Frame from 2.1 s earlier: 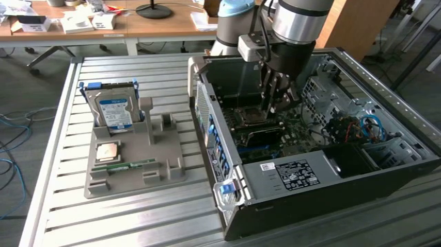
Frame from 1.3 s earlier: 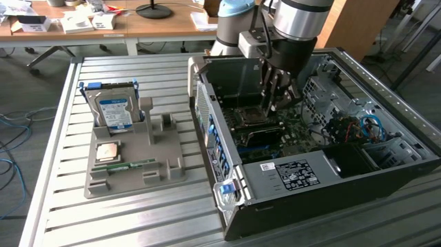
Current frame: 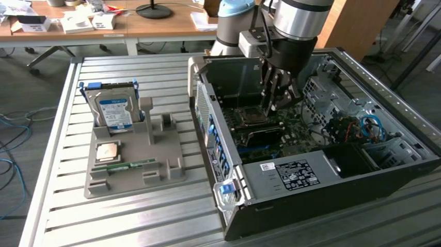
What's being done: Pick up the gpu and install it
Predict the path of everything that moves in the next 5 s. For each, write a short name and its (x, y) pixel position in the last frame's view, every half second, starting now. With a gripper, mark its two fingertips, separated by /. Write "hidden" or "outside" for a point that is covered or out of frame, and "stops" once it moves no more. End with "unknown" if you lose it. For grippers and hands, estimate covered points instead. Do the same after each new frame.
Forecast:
gripper: (265, 106)/(270, 114) (266, 108)/(269, 113) (268, 110)/(268, 110) (268, 110)/(268, 110) (268, 111)/(268, 111) (267, 113)/(267, 113) (266, 115)/(266, 116) (265, 118)/(265, 118) stops

